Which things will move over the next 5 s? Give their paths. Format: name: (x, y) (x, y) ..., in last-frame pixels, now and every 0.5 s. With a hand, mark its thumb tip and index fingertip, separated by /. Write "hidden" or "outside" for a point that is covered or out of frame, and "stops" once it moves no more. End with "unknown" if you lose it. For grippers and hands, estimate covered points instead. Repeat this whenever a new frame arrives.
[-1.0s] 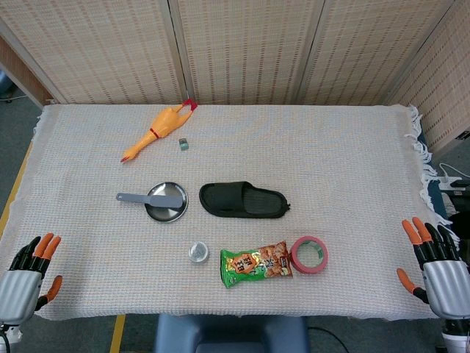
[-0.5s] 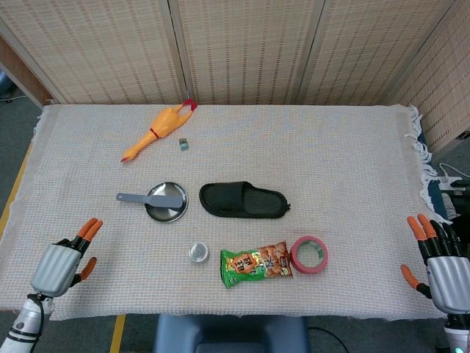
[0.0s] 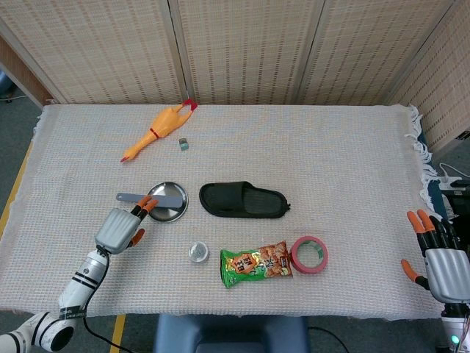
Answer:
grey shoe brush: (151, 200) (151, 200) (151, 200) (150, 200) (150, 199) (148, 195) (153, 190) (162, 189) (181, 190) (208, 198) (214, 194)
left robot hand: (142, 229)/(156, 201) (155, 221)/(171, 190) (162, 212)/(175, 191) (163, 209)/(173, 195) (164, 209)/(172, 194) (164, 204)/(171, 189) (169, 200)/(176, 182) (178, 197)/(184, 179) (195, 199)/(203, 181) (222, 207)/(231, 190) (230, 205)/(239, 190)
right robot hand: (403, 260)/(409, 213) (406, 258)/(412, 210) (408, 258)/(416, 209) (409, 258)/(416, 209) (408, 259)/(415, 210) (389, 248)/(387, 201) (337, 217)/(318, 188) (300, 222)/(278, 200) (294, 218)/(275, 201) stops

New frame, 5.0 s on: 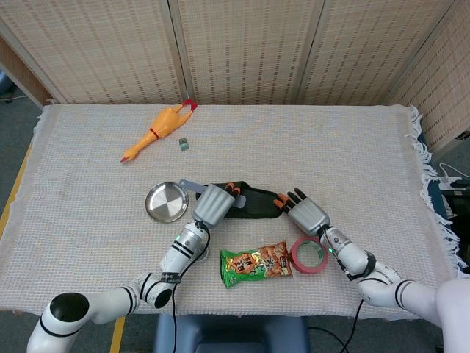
grey shoe brush: (214, 194) (199, 187) (215, 196) (210, 190) (212, 191) (213, 191) (206, 188) (186, 192) (151, 198) (147, 199) (152, 196)
left robot hand: (230, 205)/(239, 190) (216, 197)/(224, 182) (231, 206)/(239, 190) (225, 199)/(234, 183) (226, 201)/(235, 184) (227, 202)/(236, 186) (220, 200)/(229, 184) (201, 203)/(210, 187) (167, 208)/(176, 194) (162, 209)/(172, 194) (164, 208)/(174, 188)
right robot hand: (293, 218)/(275, 201) (295, 218)/(276, 201) (295, 218)/(276, 201) (295, 218)/(277, 201) (297, 219)/(278, 202) (297, 220)/(279, 202) (298, 220)/(279, 201) (305, 215)/(284, 190) (319, 200)/(300, 165) (322, 200)/(303, 166) (324, 201)/(304, 166)

